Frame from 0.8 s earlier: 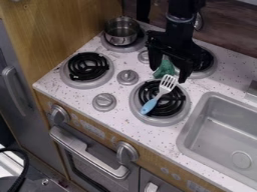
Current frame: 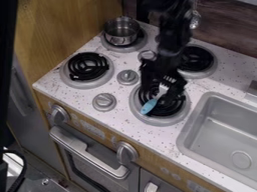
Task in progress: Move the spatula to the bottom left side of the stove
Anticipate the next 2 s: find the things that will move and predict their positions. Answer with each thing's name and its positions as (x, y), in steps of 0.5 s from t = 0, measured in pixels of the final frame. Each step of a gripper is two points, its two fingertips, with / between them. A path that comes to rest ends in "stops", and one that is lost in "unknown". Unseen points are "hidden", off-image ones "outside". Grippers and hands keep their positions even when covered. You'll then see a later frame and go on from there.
white spatula with blue handle: (160, 94) (160, 94) (160, 89) (152, 72) (130, 50)
black robot gripper: (145, 91)/(168, 102) (139, 100)/(159, 111) (136, 102)/(152, 110) (132, 88)/(143, 92) (112, 67)/(123, 70)

